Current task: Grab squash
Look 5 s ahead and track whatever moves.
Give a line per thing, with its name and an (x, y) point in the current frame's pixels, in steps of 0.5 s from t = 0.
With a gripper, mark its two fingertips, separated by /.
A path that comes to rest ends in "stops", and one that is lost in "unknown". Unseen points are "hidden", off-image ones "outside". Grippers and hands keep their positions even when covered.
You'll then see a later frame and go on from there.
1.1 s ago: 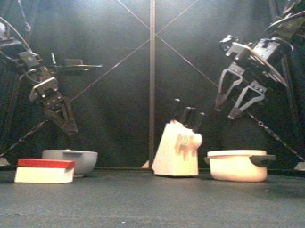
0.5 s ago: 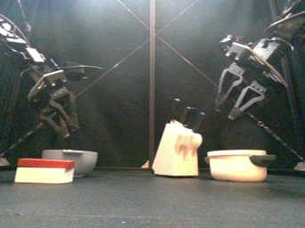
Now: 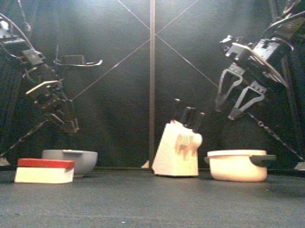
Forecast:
left gripper: (71, 134)/(76, 131) (60, 134)/(73, 129) (60, 142)/(75, 136) (62, 149)/(76, 144) (64, 155)/(78, 151) (68, 157)/(79, 153) (73, 146)/(82, 143) (69, 154)/(83, 151) (69, 160)/(82, 158) (70, 161)/(81, 158) (73, 156)/(83, 154)

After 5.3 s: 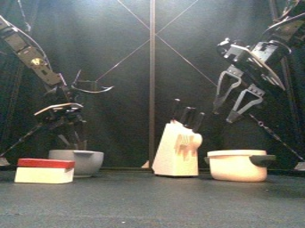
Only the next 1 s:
left gripper: (75, 154)/(84, 152) (71, 161)/(90, 158) (73, 168)/(86, 166)

